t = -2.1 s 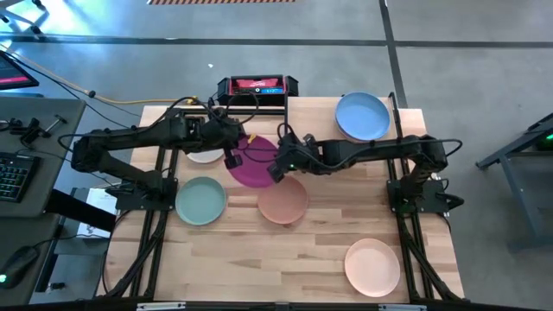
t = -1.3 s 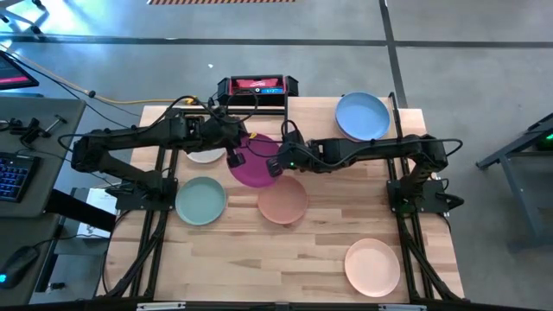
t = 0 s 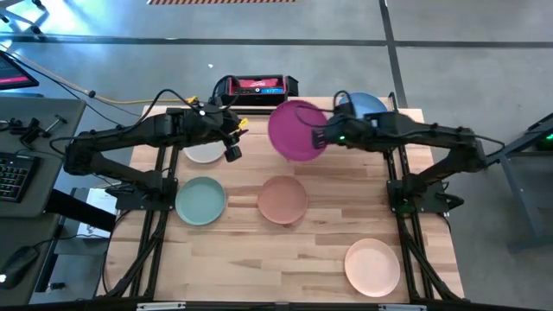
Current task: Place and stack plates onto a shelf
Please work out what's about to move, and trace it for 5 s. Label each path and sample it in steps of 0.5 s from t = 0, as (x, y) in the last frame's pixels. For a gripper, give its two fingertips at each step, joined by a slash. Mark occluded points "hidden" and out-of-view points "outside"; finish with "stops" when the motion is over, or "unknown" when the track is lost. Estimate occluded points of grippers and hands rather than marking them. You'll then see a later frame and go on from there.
magenta plate: (297, 130) (336, 112) (370, 103) (379, 104) (375, 105) (371, 107) (367, 112) (364, 114) stops
robot's left gripper: (244, 122)/(247, 129) (241, 117)/(244, 124) (238, 112)/(241, 119) stops
robot's right gripper: (325, 128)/(325, 128) (364, 114)/(364, 114) (401, 106)/(401, 106) (397, 117)/(398, 117) (386, 127)/(386, 127) (382, 125)/(382, 125) (377, 125)/(378, 128) (371, 128)/(374, 133) (370, 133)/(374, 137) (371, 124)/(374, 130) (369, 126)/(374, 133)

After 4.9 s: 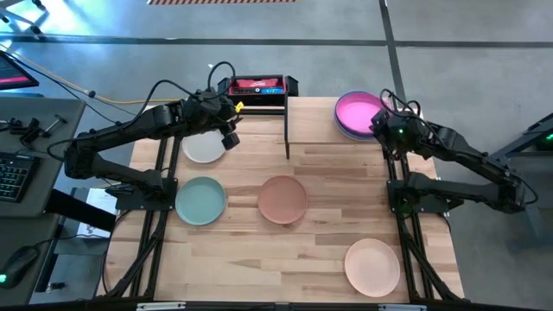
robot's left gripper: (238, 111)/(241, 117) (238, 111)/(241, 118) (238, 111)/(241, 118) (238, 111)/(241, 118) (238, 111)/(241, 118) (237, 111)/(241, 117) (237, 111)/(241, 117) (232, 117)/(235, 124) (216, 141)/(219, 147) (212, 153)/(216, 158) (212, 158)/(215, 163)
robot's right gripper: (370, 127)/(373, 133) (361, 131)/(366, 140) (340, 128)/(346, 135) (320, 125)/(326, 130) (322, 116)/(333, 117) (323, 118)/(334, 117) (330, 121)/(342, 120) (318, 124)/(328, 122) (308, 135)/(318, 132) stops

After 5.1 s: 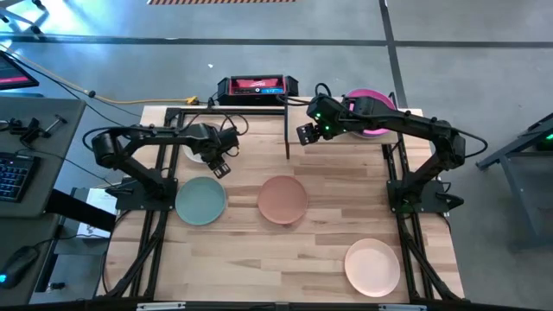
white plate: (205, 143) (205, 143) (203, 143) (202, 136) (223, 105) (241, 110) (258, 115) (270, 117) (272, 117) stops
robot's left gripper: (212, 159)/(215, 163) (212, 161)/(215, 166) (212, 162)/(212, 162) (213, 156)/(213, 156) (222, 130)/(222, 130) (231, 123)/(231, 123) (245, 133)/(245, 133) (252, 137)/(252, 137) (255, 136)/(255, 136) stops
robot's right gripper: (306, 135)/(316, 131) (306, 134)/(316, 131) (307, 133)/(317, 130) (307, 131)/(318, 128) (303, 123)/(314, 121) (303, 95)/(313, 95) (306, 83)/(316, 83) (298, 100)/(309, 99) (292, 113)/(303, 112) (295, 116)/(301, 115) (298, 115)/(298, 114)

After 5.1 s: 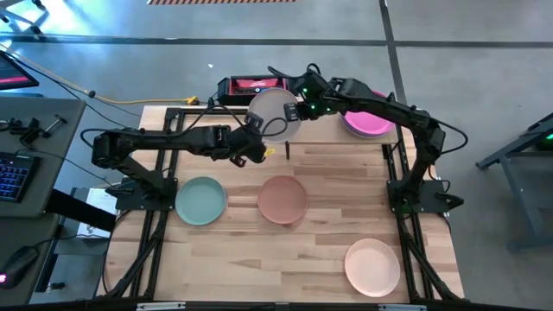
white plate: (274, 115) (279, 111) (300, 108) (315, 108) (313, 115) stops
robot's left gripper: (259, 134)/(258, 135) (259, 130)/(258, 136) (252, 120)/(252, 127) stops
robot's right gripper: (298, 115)/(298, 114) (305, 105)/(305, 105) (330, 100)/(330, 100) (339, 102)/(339, 102) (334, 113)/(334, 113) (337, 111)/(337, 111) (335, 111)/(335, 111) (336, 110)/(336, 110) stops

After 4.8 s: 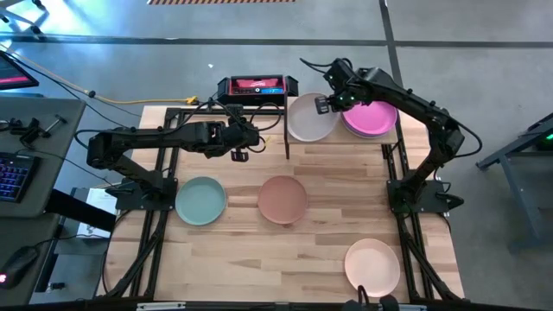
robot's left gripper: (248, 122)/(249, 129) (248, 122)/(249, 129) (248, 122)/(249, 129) (248, 122)/(249, 129) (248, 122)/(249, 129) (248, 122)/(249, 129) (248, 123)/(249, 130) (249, 123)/(249, 130) (249, 123)/(249, 130) (249, 123)/(250, 130) (260, 151)/(261, 159)
robot's right gripper: (333, 107)/(333, 107) (332, 107)/(332, 107) (335, 105)/(335, 105) (335, 105)/(335, 105) (334, 104)/(334, 104) (335, 103)/(336, 103) (330, 106)/(336, 104) (323, 136)/(328, 133) (322, 170)/(327, 165) (331, 206)/(336, 200) (343, 229)/(344, 220)

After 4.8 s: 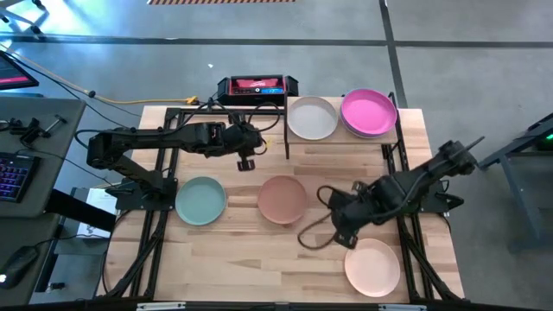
pale peach plate: (372, 268) (372, 268) (372, 268) (372, 268) (372, 268) (374, 269) (376, 270) (374, 274) (362, 276) (343, 267) (326, 226)
robot's left gripper: (254, 135)/(256, 142) (260, 155)/(262, 162) (255, 157)/(257, 164) (254, 158)/(256, 164) (253, 158)/(255, 165) (254, 162)/(256, 169) (254, 162)/(256, 169) (254, 162)/(256, 169) (253, 162)/(256, 169) (250, 163)/(253, 170) (249, 163)/(251, 170)
robot's right gripper: (339, 222)/(342, 214) (344, 238)/(343, 230) (346, 248)/(343, 240) (349, 256)/(346, 249) (347, 260)/(343, 254) (350, 268)/(345, 261) (354, 261)/(349, 255) (351, 256)/(351, 255) (346, 249)/(346, 249) (347, 239)/(347, 239) (343, 211)/(343, 211)

